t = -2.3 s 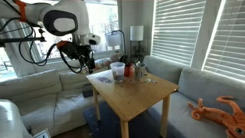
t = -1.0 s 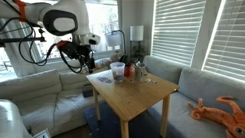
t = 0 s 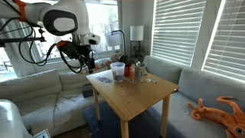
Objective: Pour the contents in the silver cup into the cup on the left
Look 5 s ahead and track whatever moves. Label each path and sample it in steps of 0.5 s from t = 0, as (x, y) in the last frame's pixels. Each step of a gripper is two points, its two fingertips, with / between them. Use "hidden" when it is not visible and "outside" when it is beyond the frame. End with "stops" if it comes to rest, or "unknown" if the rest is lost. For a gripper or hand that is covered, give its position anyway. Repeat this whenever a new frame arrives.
gripper: (91, 73)/(84, 66) (97, 66)/(89, 59) (104, 56)/(97, 49) (106, 56)/(98, 49) (112, 57)/(105, 50) (124, 60)/(117, 53) (124, 59)/(117, 52) (124, 59)/(117, 52) (133, 54)/(125, 48) (137, 53)/(129, 48) (138, 55)/(131, 50)

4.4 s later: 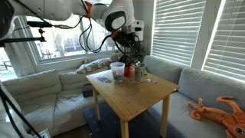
silver cup: (140, 72) (140, 72) (140, 72) (140, 72) (140, 72) (140, 72) (140, 71) (137, 66) (134, 62) (134, 61) (136, 63)
white snack packet: (139, 68) (139, 68) (139, 68) (139, 68) (139, 68) (139, 68) (138, 67) (135, 62) (131, 57) (131, 56) (133, 58)
gripper: (136, 53)/(129, 48) (137, 53)/(130, 48) (145, 65)/(138, 60) (149, 67)/(141, 62) (148, 70)/(142, 66) (146, 70)/(144, 69) (145, 68)/(144, 68) (140, 61)/(140, 60) (139, 54)/(138, 54) (137, 56)/(137, 56) (139, 56)/(138, 56)

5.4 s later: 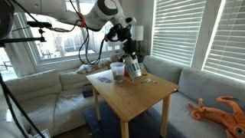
silver cup: (132, 67) (133, 68) (131, 67) (130, 67) (130, 66) (129, 64) (130, 61) (129, 60) (127, 60) (127, 59) (126, 56)
white snack packet: (128, 62) (129, 62) (127, 62) (125, 61) (125, 61) (124, 60) (123, 58) hidden hidden hidden hidden
gripper: (135, 59)/(135, 59) (136, 60)/(135, 60) (135, 60)/(135, 61) (132, 59)/(132, 59) (135, 60)/(134, 60) (131, 56)/(131, 56) (130, 53)/(130, 53) (128, 51)/(128, 51) (127, 52)/(127, 53) (123, 51)/(123, 52) (121, 47)/(121, 48)

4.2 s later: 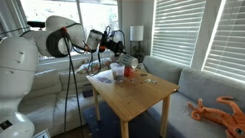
silver cup: (127, 61) (127, 58) (126, 55) (126, 52) (131, 51) (134, 53) (134, 52) (136, 50) (136, 50) (139, 55) (139, 57)
gripper: (126, 53)/(126, 54) (122, 49)/(122, 50) (122, 46)/(122, 47) (124, 46)/(124, 46) (128, 43)/(128, 44) (129, 45)/(129, 46) (132, 43)/(132, 43) (134, 42)/(133, 43) (134, 44)/(134, 44) (139, 50)/(139, 50) (139, 51)/(139, 51)

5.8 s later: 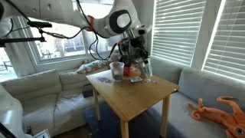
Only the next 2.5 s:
silver cup: (145, 68) (145, 74) (151, 85) stops
gripper: (147, 63)/(147, 63) (148, 72)/(148, 72) (153, 83)/(153, 83) (152, 83)/(152, 82) (152, 80)/(152, 79) (151, 81)/(151, 79)

